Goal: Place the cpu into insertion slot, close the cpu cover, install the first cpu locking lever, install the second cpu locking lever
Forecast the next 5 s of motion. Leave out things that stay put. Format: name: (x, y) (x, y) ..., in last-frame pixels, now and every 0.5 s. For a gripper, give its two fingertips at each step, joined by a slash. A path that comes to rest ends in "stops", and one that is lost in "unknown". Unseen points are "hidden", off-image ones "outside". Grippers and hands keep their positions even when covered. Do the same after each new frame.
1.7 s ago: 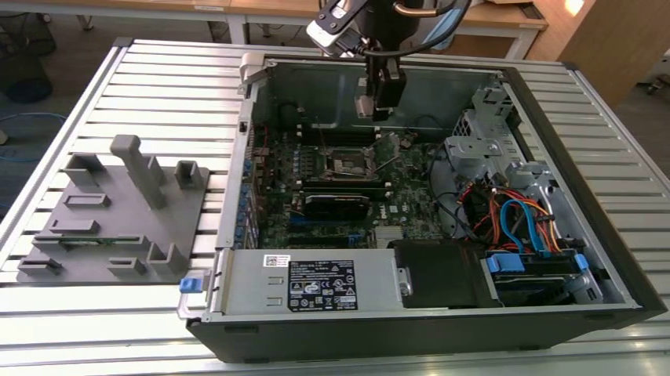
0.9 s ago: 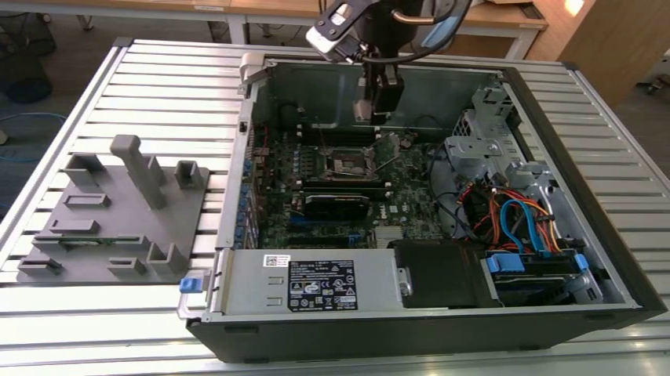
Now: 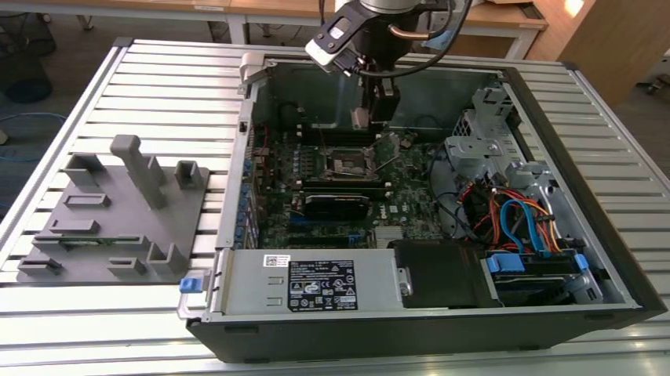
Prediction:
silver CPU chip: (366, 119) (366, 120) (366, 121) (366, 121) (365, 122) (365, 122) (365, 123) (364, 125) (363, 128) stops
gripper: (374, 133)/(369, 112) (374, 133)/(369, 113) (374, 134)/(369, 113) (373, 134)/(369, 114) (373, 135)/(368, 115) (373, 136)/(368, 115) (373, 136)/(368, 115) (373, 138)/(368, 118) (371, 142)/(366, 122) stops

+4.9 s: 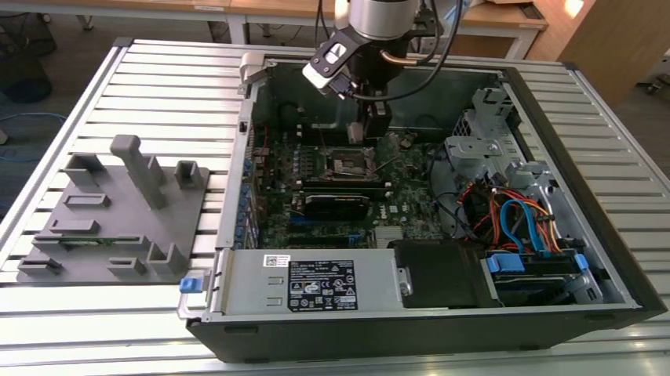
silver CPU chip: (361, 133) (361, 133) (360, 134) (359, 136) (359, 136) (359, 137) (358, 138) (357, 141) (355, 143) (354, 146) (353, 148)
gripper: (369, 146)/(364, 126) (369, 147)/(364, 127) (368, 148)/(364, 128) (368, 149)/(364, 129) (368, 149)/(364, 129) (368, 150)/(364, 129) (367, 152)/(363, 132) (364, 155)/(360, 135) (361, 158)/(357, 138) stops

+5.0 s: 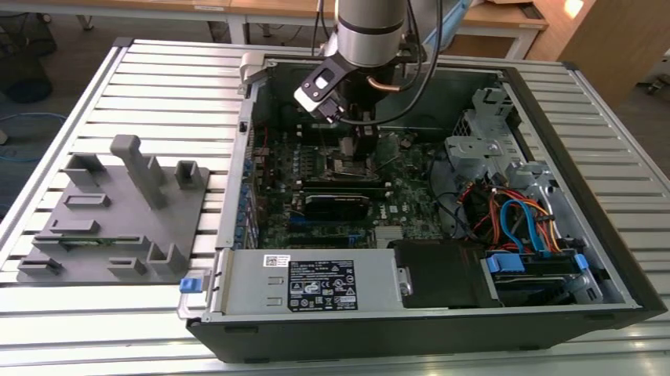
gripper: (360, 161)/(356, 141) (360, 161)/(356, 141) (360, 161)/(356, 142) (359, 163)/(356, 143) (359, 164)/(356, 144) (359, 166)/(355, 146) (357, 169)/(354, 149) (357, 169)/(354, 150) stops

